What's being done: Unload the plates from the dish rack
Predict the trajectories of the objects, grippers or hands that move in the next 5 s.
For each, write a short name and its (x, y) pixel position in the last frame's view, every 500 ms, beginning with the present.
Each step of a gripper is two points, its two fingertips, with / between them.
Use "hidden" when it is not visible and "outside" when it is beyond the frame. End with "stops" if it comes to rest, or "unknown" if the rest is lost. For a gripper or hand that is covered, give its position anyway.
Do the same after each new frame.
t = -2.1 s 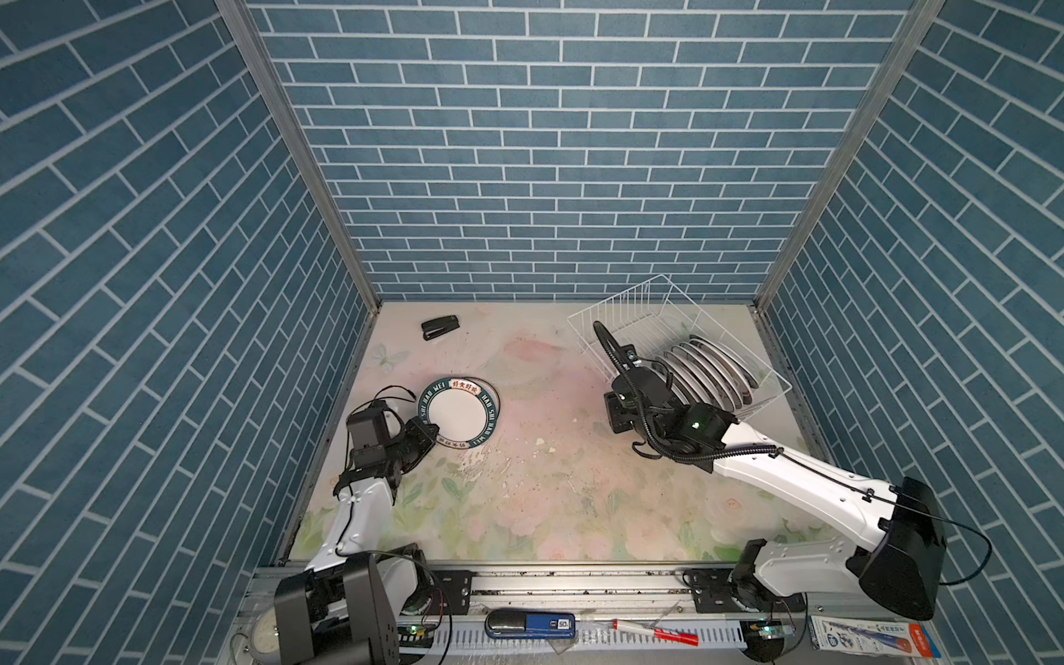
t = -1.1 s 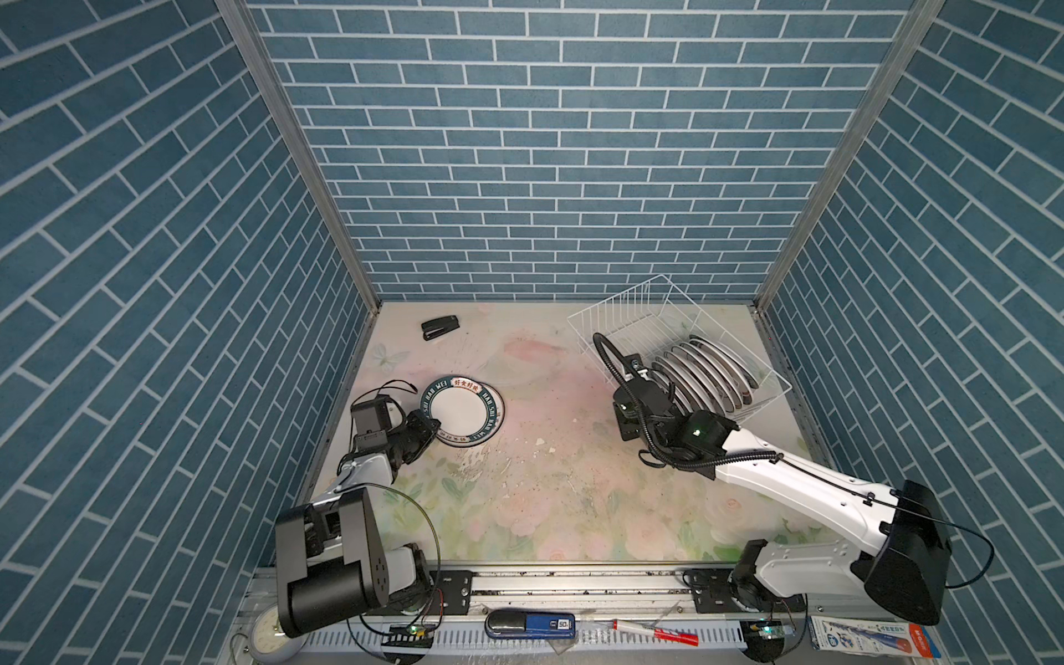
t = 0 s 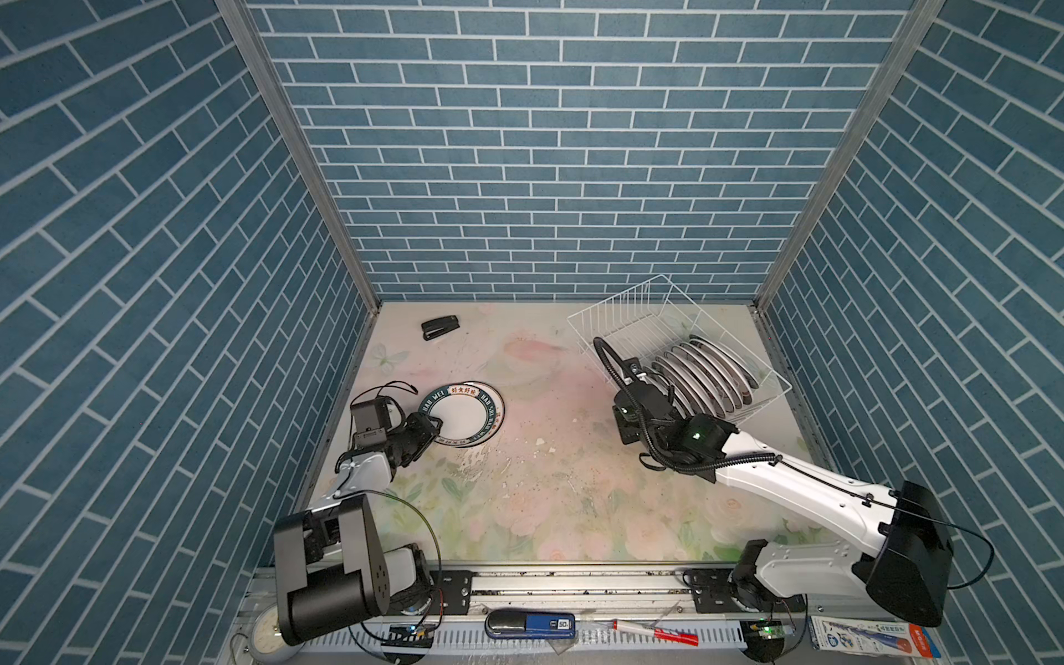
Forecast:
robot's left gripper: (429, 434)/(440, 421) (427, 435)/(440, 420) (429, 434)/(445, 416) (453, 431)/(478, 414) (470, 436)/(503, 424) (468, 439)/(501, 427) (466, 439)/(500, 426) (464, 437)/(497, 423) (455, 435)/(490, 420) stops
robot's right gripper: (618, 406)/(642, 399) (617, 406)/(640, 399) (616, 410)/(638, 402) (635, 405)/(659, 396) (658, 398)/(681, 391) (655, 399)/(675, 392) (655, 398)/(672, 393) (659, 399)/(671, 395) (670, 397)/(675, 395) stops

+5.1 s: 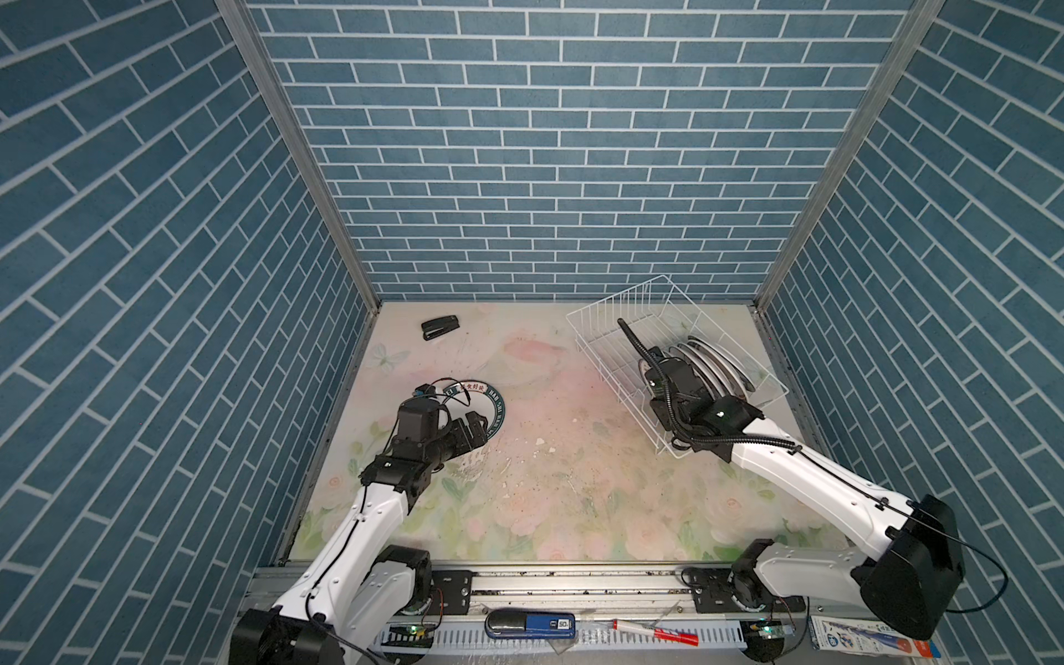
white plate with orange sunburst: (667, 384) (638, 387) (608, 390) (581, 394) (561, 400) (541, 406) (531, 406) (519, 409) (482, 411) (457, 411) (459, 412)
robot's left gripper: (450, 435)/(486, 420) (455, 435)/(490, 422) (467, 430)/(499, 420) (481, 419)/(508, 412) (494, 419)/(517, 414) (505, 416)/(520, 412) (511, 409)/(511, 409) (504, 417)/(505, 416) (445, 417)/(446, 416) stops
robot's right gripper: (674, 390)/(677, 389) (672, 378)/(675, 377) (646, 382)/(648, 382) (601, 400)/(603, 400) (579, 407)/(580, 407) (562, 408)/(563, 409) (558, 406)/(559, 407) (555, 410)/(568, 411) (601, 405)/(622, 399) (615, 407)/(637, 400) (616, 413)/(638, 405)

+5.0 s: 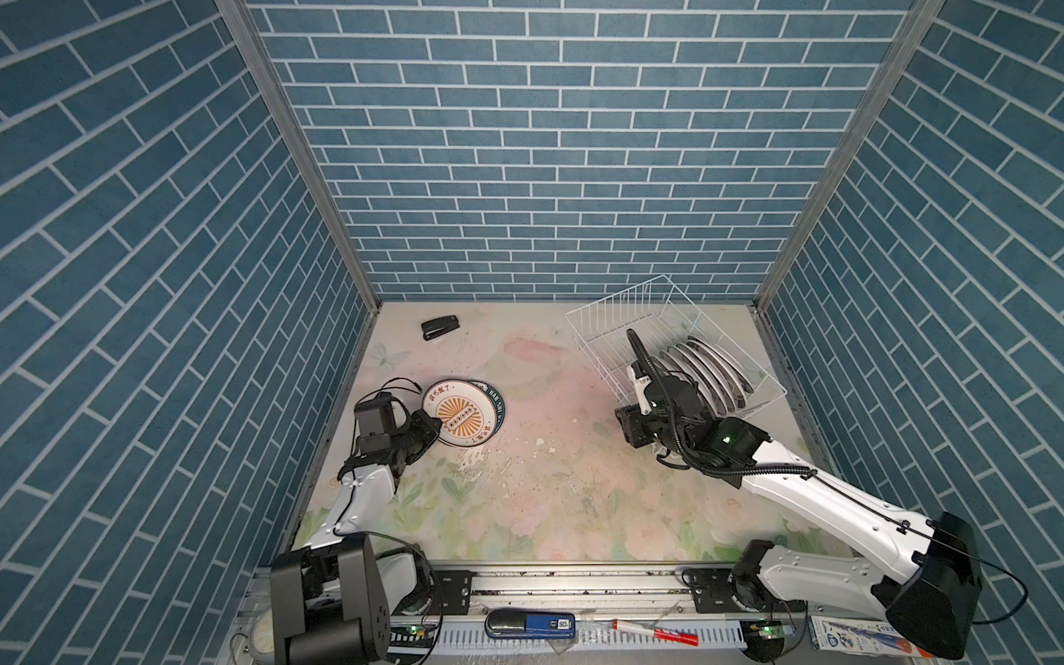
robot's left gripper: (439, 422)/(440, 421) (436, 430)/(444, 421) (428, 432)/(442, 418) (433, 435)/(449, 420) (430, 438)/(452, 420) (424, 431)/(456, 410) (450, 432)/(483, 416) (461, 434)/(494, 420) (467, 430)/(501, 419) stops
robot's right gripper: (616, 413)/(638, 405) (614, 413)/(635, 405) (613, 414)/(635, 406) (613, 415)/(634, 407) (615, 419)/(636, 411) (641, 404)/(664, 395) (645, 396)/(666, 387) (650, 397)/(670, 389) (656, 396)/(670, 390) (664, 388)/(669, 386) (668, 386)/(670, 385)

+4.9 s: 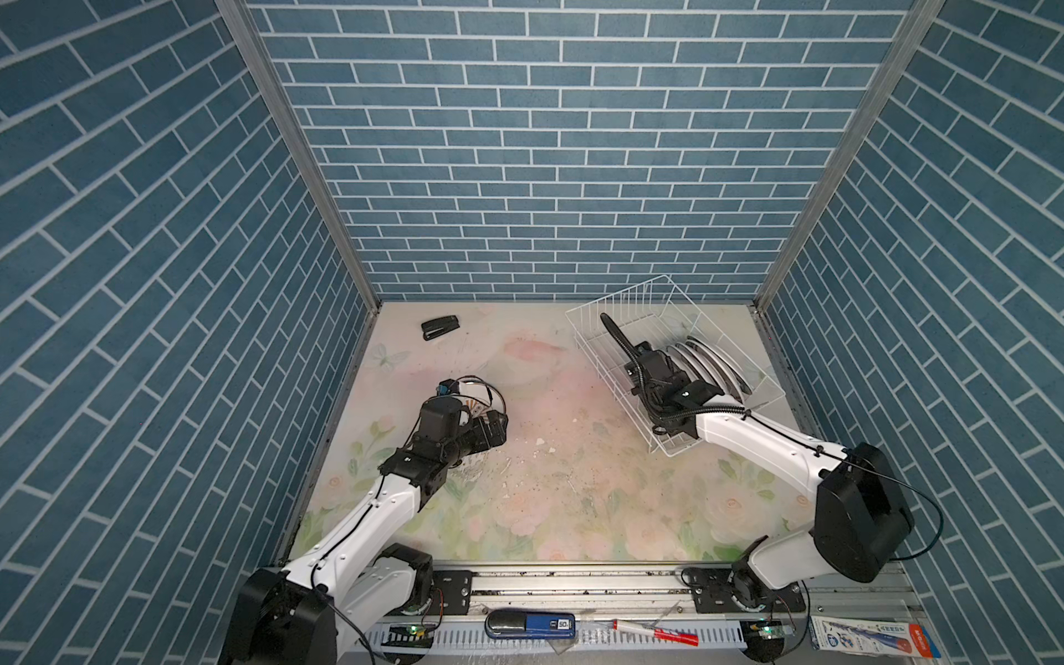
white plate with green lettered rim: (680, 389) (680, 389) (666, 375) (649, 360) (619, 379) (574, 390) (541, 400) (532, 402) (528, 402) (503, 409) (459, 416)
robot's left gripper: (471, 428)/(506, 418) (469, 431)/(506, 421) (462, 431)/(500, 422) (462, 430)/(500, 420) (469, 420)/(506, 413) (483, 415)/(516, 411) (491, 415)/(520, 410) (503, 412)/(518, 409) (512, 407)/(514, 407) (480, 415)/(482, 414) (438, 427)/(440, 425)
robot's right gripper: (668, 386)/(671, 385) (667, 385)/(668, 384) (664, 376)/(666, 374) (664, 360)/(666, 359) (645, 380)/(647, 380) (596, 393)/(597, 393) (566, 399)/(567, 400) (555, 401)/(556, 401) (553, 404)/(557, 407) (555, 397)/(570, 397) (598, 392)/(620, 384)

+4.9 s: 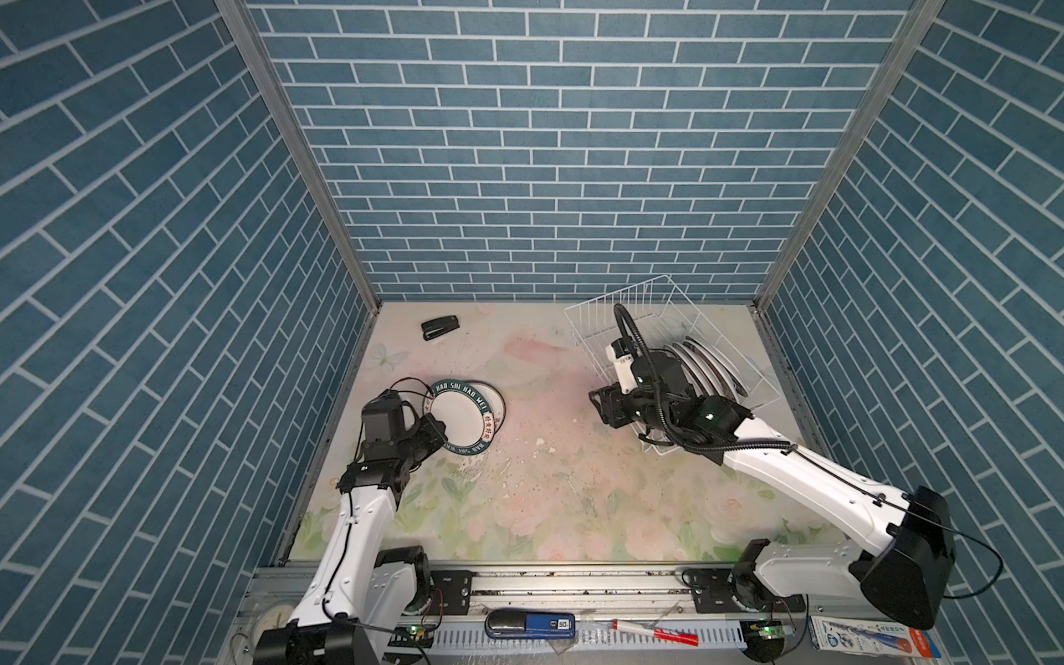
robot's left gripper: (441, 426)/(443, 424) (442, 422)/(444, 420) (438, 429)/(447, 421) (431, 439)/(448, 423) (432, 438)/(451, 421) (434, 434)/(455, 416) (431, 426)/(458, 405) (425, 422)/(455, 401) (453, 431)/(487, 416) (461, 433)/(497, 421) (463, 434)/(498, 422)
robot's right gripper: (590, 395)/(612, 388) (605, 402)/(627, 393) (606, 410)/(627, 402) (606, 415)/(627, 406) (606, 418)/(627, 409) (608, 421)/(629, 412) (610, 424)/(631, 415) (637, 395)/(661, 386) (645, 395)/(669, 387) stops

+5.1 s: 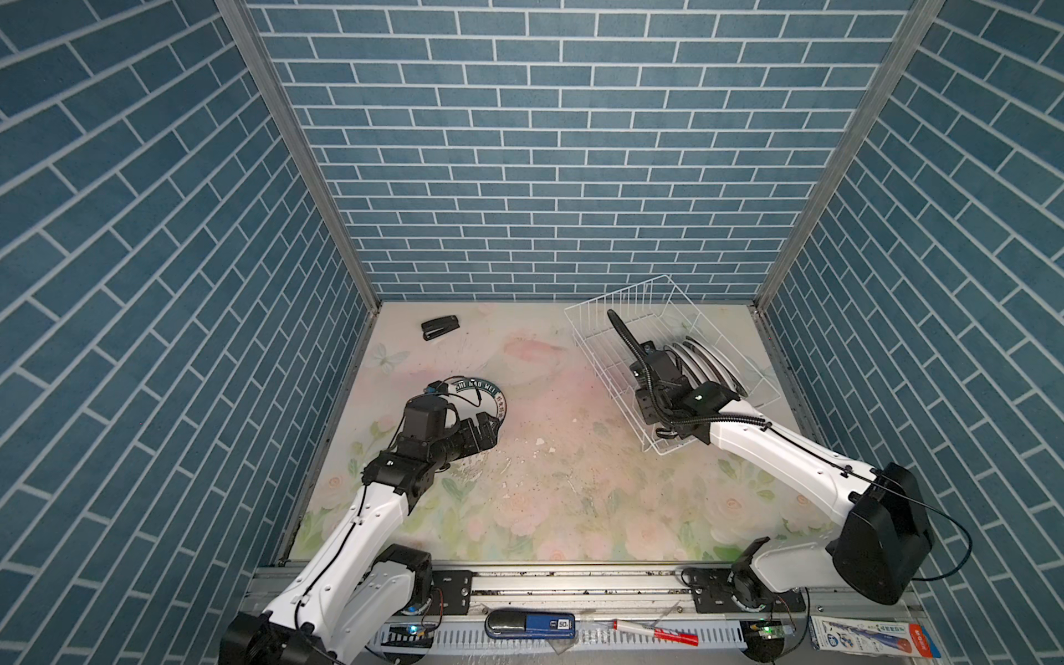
white plate with green lettered rim: (677, 386) (677, 386) (677, 386) (674, 386) (670, 386) (662, 385) (651, 384) (640, 380) (630, 367) (614, 371) (582, 386)
robot's left gripper: (463, 433)/(498, 422) (461, 433)/(497, 420) (461, 433)/(497, 421) (462, 433)/(498, 421) (463, 432)/(499, 420) (463, 433)/(499, 420) (464, 435)/(500, 422) (470, 431)/(505, 420) (479, 424)/(513, 416) (501, 410)/(532, 408) (507, 407)/(537, 405)
robot's right gripper: (649, 395)/(672, 387) (652, 390)/(672, 383) (661, 388)/(672, 384) (669, 385)/(671, 384) (669, 384)/(671, 384) (667, 382)/(669, 381) (666, 380)/(668, 379) (660, 374)/(662, 373) (643, 370)/(645, 369) (640, 379)/(642, 378) (601, 391)/(602, 391)

